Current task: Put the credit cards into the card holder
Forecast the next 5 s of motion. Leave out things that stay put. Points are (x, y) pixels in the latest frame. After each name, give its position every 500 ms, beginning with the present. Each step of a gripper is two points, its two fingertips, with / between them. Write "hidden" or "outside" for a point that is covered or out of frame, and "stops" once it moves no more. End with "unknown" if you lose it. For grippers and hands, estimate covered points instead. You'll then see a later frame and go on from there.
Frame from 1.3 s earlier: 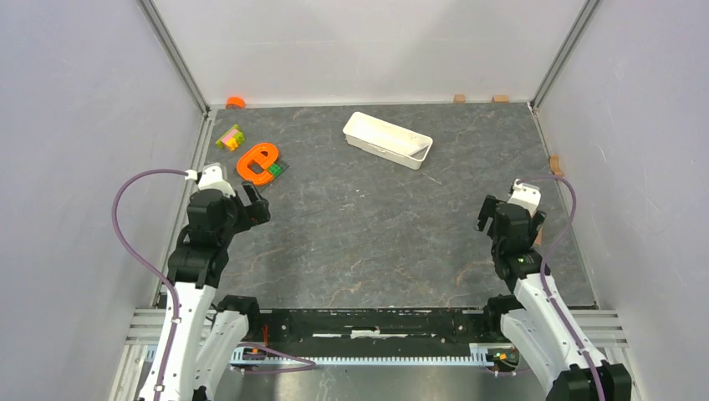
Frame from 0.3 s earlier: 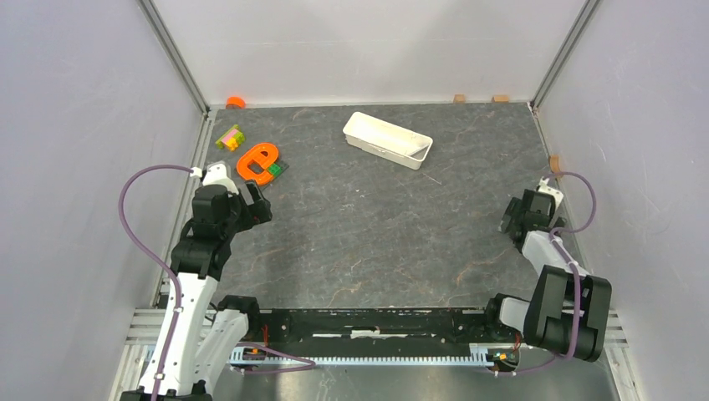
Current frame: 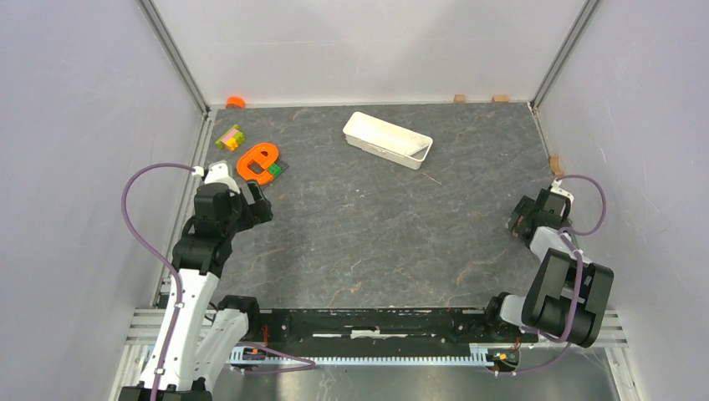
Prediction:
tan leather card holder: (530, 227) (484, 223) (439, 218) (390, 216) (360, 233) (350, 243) (348, 245) (352, 262) (357, 282) (357, 283) (365, 283)
robot's left gripper: (237, 212)/(267, 203) (238, 212)/(268, 203) (244, 213)/(273, 205) (294, 216)/(312, 212) (337, 229)/(349, 228) (342, 233)/(342, 233) (343, 236)/(343, 236) (304, 222)/(326, 210) (304, 239)/(330, 233) (328, 273)/(345, 268) (356, 268)/(369, 263)
robot's right gripper: (515, 226)/(540, 240) (516, 224)/(516, 224) (453, 229)/(453, 229) (397, 236)/(397, 236) (363, 254)/(363, 254) (358, 266)/(374, 240) (346, 254)/(357, 238) (363, 235)/(363, 235) (365, 270)/(381, 258) (363, 272)/(369, 255) (369, 277)/(375, 261)

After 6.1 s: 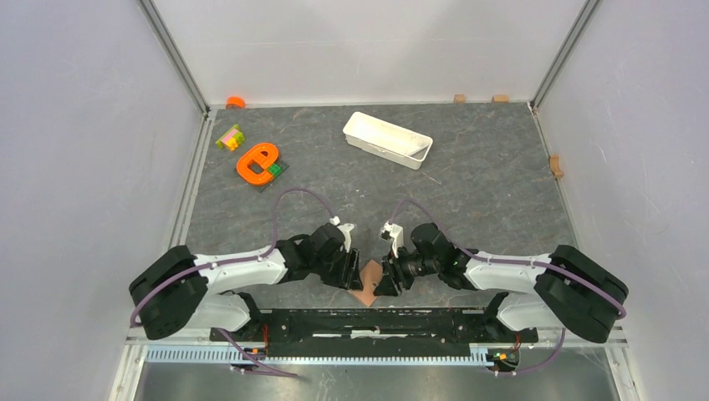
robot's left gripper: (349, 284)/(362, 287) (353, 286)/(359, 288) (354, 288)/(359, 289) (358, 288)/(362, 288) (350, 284)/(360, 283) (346, 283)/(359, 283) (342, 275)/(365, 279) (350, 273)/(374, 282) (360, 272)/(383, 282) stops
robot's right gripper: (374, 293)/(379, 284) (371, 292)/(373, 289) (373, 293)/(373, 293) (376, 301)/(378, 294) (375, 281)/(393, 274) (379, 285)/(391, 282) (382, 273)/(382, 273) (385, 267)/(385, 267) (389, 264)/(389, 264) (393, 276)/(403, 274) (397, 284)/(402, 283)

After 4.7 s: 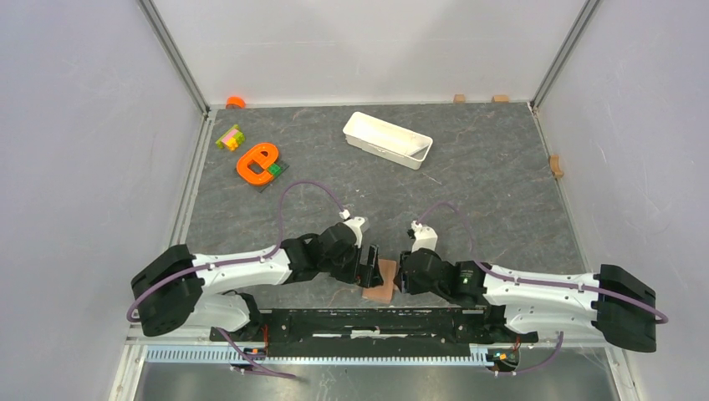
tan leather card holder: (380, 280) (380, 280) (377, 278) (373, 277) (373, 275) (372, 274) (373, 271) (374, 265) stops
robot's left gripper: (358, 275)/(382, 281) (357, 273)/(382, 280) (358, 274)/(383, 280) (357, 275)/(381, 281) (355, 274)/(380, 279) (354, 274)/(379, 279) (355, 274)/(378, 278) (353, 273)/(373, 276) (346, 270)/(373, 274) (347, 267)/(373, 273) (335, 262)/(362, 266)
robot's right gripper: (395, 280)/(402, 279) (400, 284)/(400, 284) (393, 279)/(393, 279) (388, 276)/(388, 276) (388, 275)/(388, 275) (388, 275)/(388, 275) (388, 275)/(388, 275) (390, 275)/(390, 275) (398, 279)/(398, 279) stops

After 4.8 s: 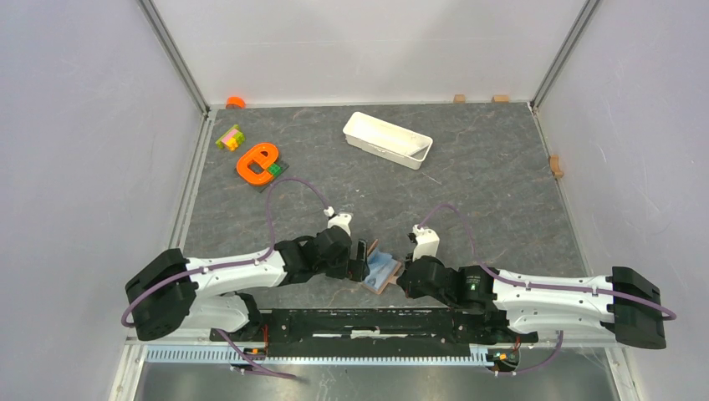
tan leather card holder: (379, 268) (378, 265) (379, 258) (376, 256) (372, 253) stops
white rectangular tray: (388, 140) (388, 140) (388, 140) (388, 140) (388, 140) (388, 140) (388, 140) (387, 142) (384, 150) (381, 158) (381, 163)
robot's left gripper: (341, 265)/(367, 270) (339, 259)/(360, 262) (349, 257)/(361, 259) (355, 257)/(355, 257) (353, 257)/(353, 257) stops
robot's right gripper: (399, 280)/(399, 280) (405, 280)/(405, 280) (408, 270)/(408, 270) (414, 239)/(431, 236) (417, 162)/(429, 164) (418, 161)/(426, 164) (423, 150)/(430, 153) (426, 154)/(428, 155) (430, 153)/(430, 153) (425, 153)/(425, 153) (425, 146)/(439, 144)

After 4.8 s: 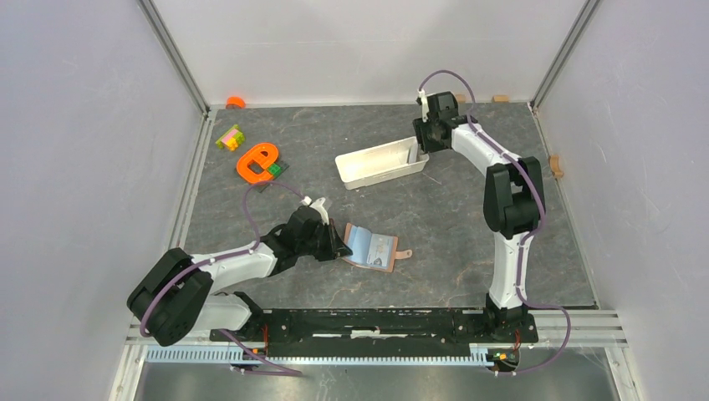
robot's right gripper: (424, 150)/(437, 147) (412, 146)/(424, 146) (407, 154)/(419, 155) (406, 158)/(417, 159) (407, 156)/(415, 157) (408, 151)/(414, 152) (408, 153)/(417, 155) (407, 158)/(416, 161) (409, 151)/(416, 154) (412, 153)/(416, 155) (420, 158)/(425, 160)

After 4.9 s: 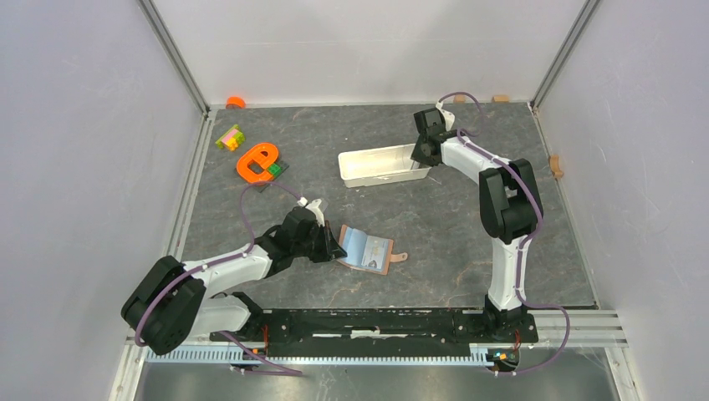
grey credit card with black stripe: (417, 162) (419, 162) (422, 162) (425, 163) (427, 162) hidden hidden (392, 221) (378, 253) stops
robot's right gripper: (420, 158)/(424, 160) (424, 157)/(427, 158) (429, 157)/(431, 157) (432, 156)/(432, 156) (435, 152)/(435, 152) (435, 151)/(435, 151) (430, 143)/(430, 143) (388, 228)/(388, 228) (374, 246)/(374, 246) stops

